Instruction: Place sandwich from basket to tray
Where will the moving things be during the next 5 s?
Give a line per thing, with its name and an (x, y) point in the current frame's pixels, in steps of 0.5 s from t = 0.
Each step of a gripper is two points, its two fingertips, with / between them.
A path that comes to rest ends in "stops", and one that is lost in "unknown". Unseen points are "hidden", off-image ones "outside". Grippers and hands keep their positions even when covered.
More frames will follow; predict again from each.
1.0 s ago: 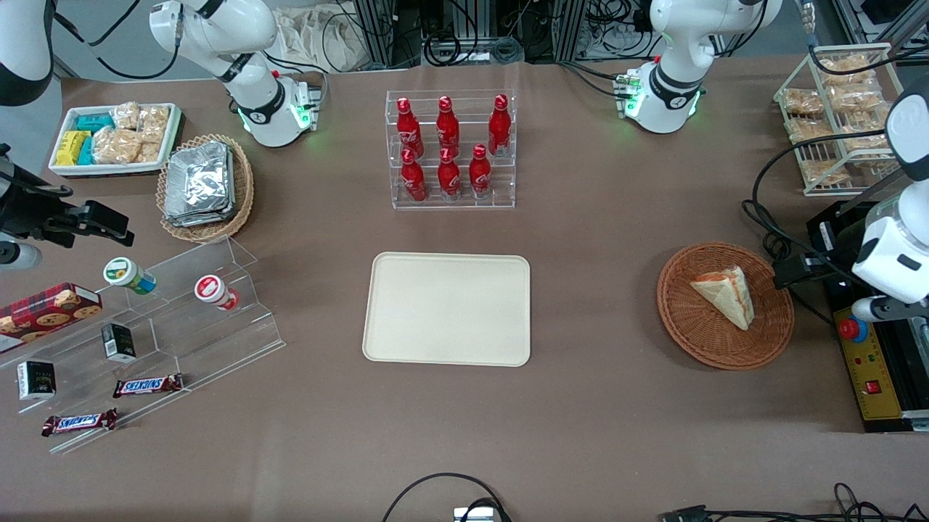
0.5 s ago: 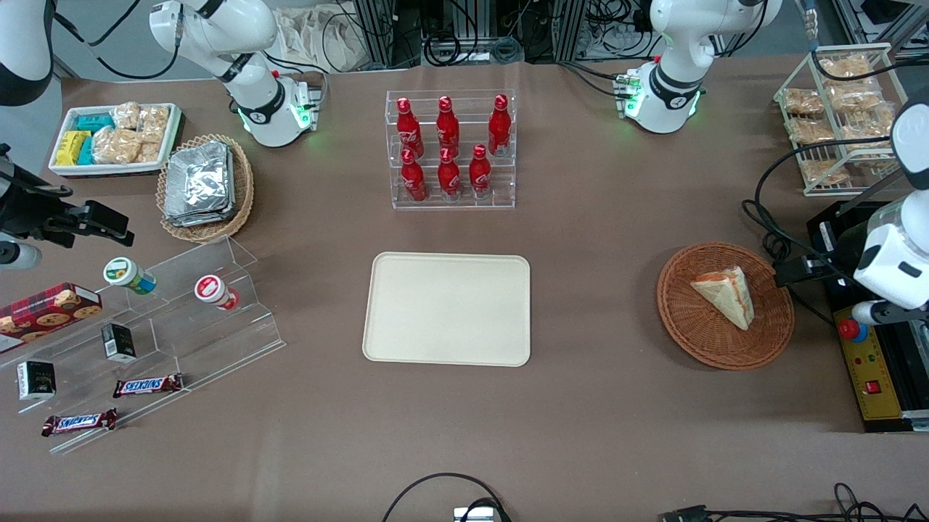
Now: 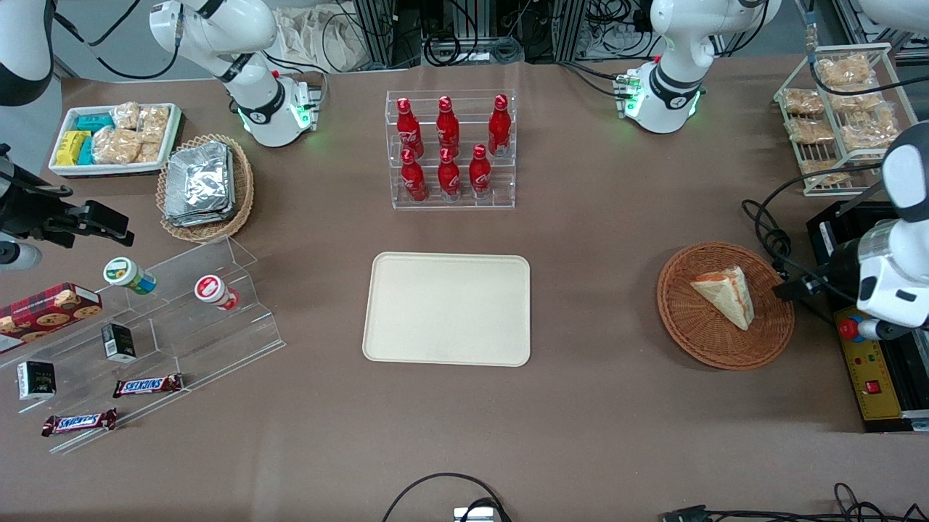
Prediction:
wrapped triangular sandwich: (727, 294) (727, 294) (727, 294) (727, 294) (729, 295) (738, 300) (747, 304) (756, 307) (646, 311) (543, 314) (507, 308)
gripper: (776, 292)/(820, 271) (753, 304)/(784, 275) (735, 305)/(764, 276) (731, 302)/(758, 274) (721, 298)/(746, 270) (717, 296)/(735, 274) (737, 301)/(746, 290) (754, 298)/(762, 292) (646, 289)/(657, 286) (528, 294)/(538, 293) (502, 291)/(510, 291)

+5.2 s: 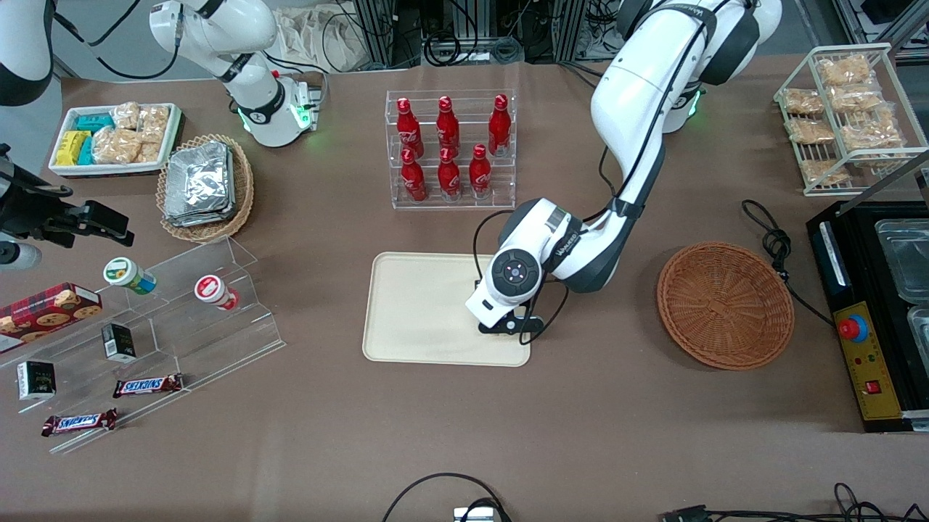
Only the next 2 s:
gripper: (502, 290)/(510, 289) (499, 290)/(517, 289) (501, 283)/(543, 280) (585, 262)/(632, 256) (708, 256)/(758, 249)

